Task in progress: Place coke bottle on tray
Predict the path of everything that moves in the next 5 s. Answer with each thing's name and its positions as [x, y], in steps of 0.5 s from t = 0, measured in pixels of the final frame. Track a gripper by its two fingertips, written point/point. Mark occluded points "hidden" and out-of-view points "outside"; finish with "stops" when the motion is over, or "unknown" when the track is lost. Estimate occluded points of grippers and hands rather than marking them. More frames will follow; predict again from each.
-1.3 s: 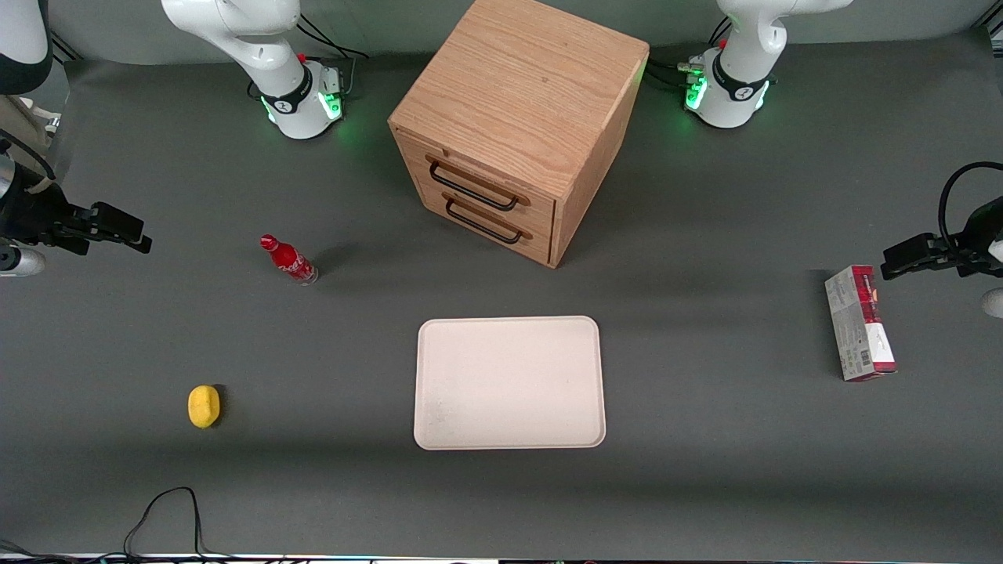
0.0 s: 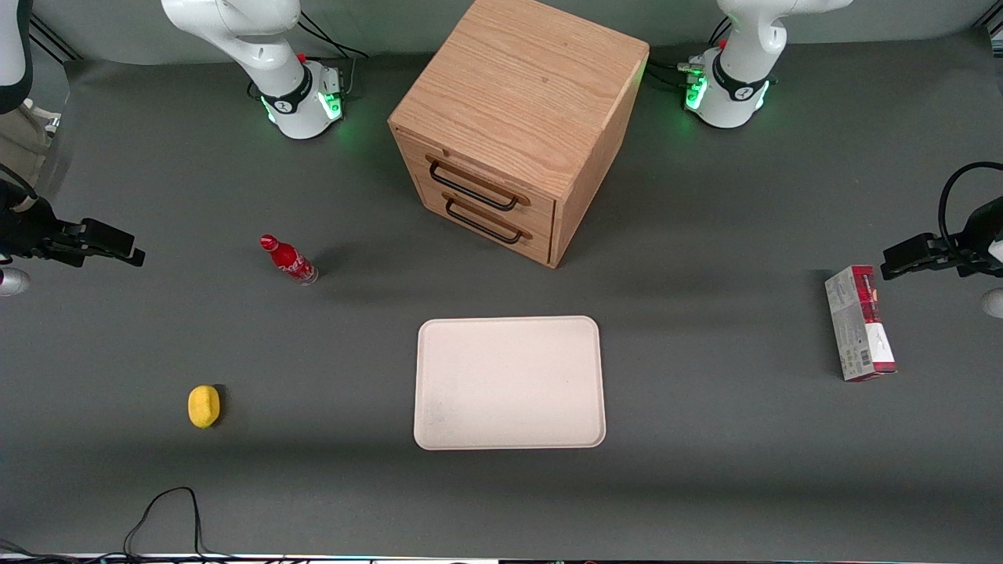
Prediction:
red coke bottle: [290, 260] [290, 260] [290, 260] [290, 260] [290, 260] [290, 260] [290, 260] [291, 264] [251, 262] [217, 276] [263, 327]
gripper: [87, 261]/[142, 260] [146, 241]/[202, 236] [163, 216]/[216, 212] [204, 219]/[251, 217] [238, 251]/[280, 248] [247, 251]/[288, 248] [256, 249]/[289, 247] [267, 250]/[280, 249] [229, 253]/[245, 251] [161, 252]/[180, 251] [210, 312]/[228, 314]

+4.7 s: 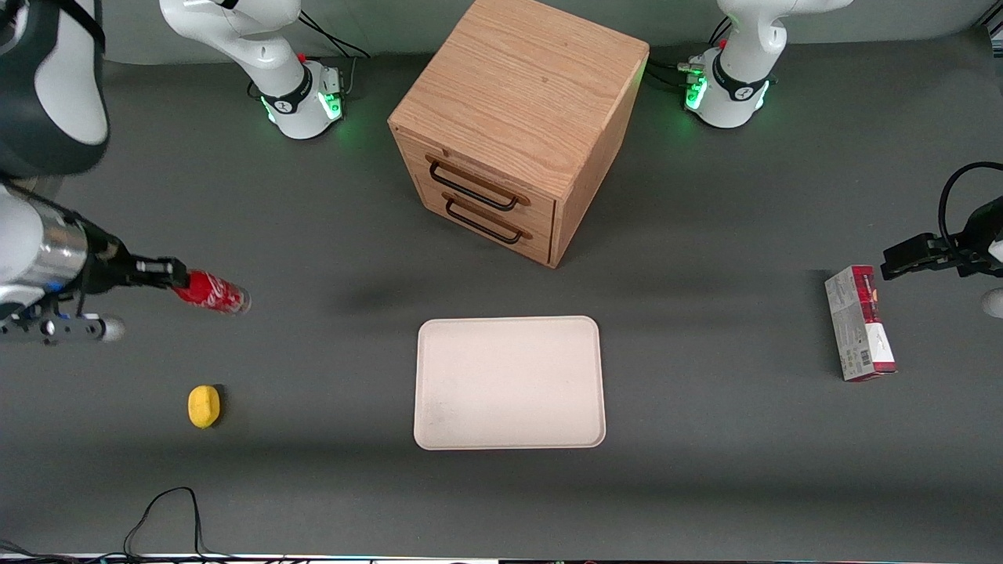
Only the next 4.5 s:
red coke bottle: [210, 291] [316, 362] [399, 401] [428, 412] stops
gripper: [169, 282]/[188, 282] [282, 351]/[299, 355] [378, 385]/[393, 391] [410, 393]/[425, 399] [412, 395]/[427, 401] [402, 391]/[435, 406] [394, 389]/[437, 407] [338, 366]/[387, 383] [220, 304]/[273, 307] [144, 261]/[199, 260]

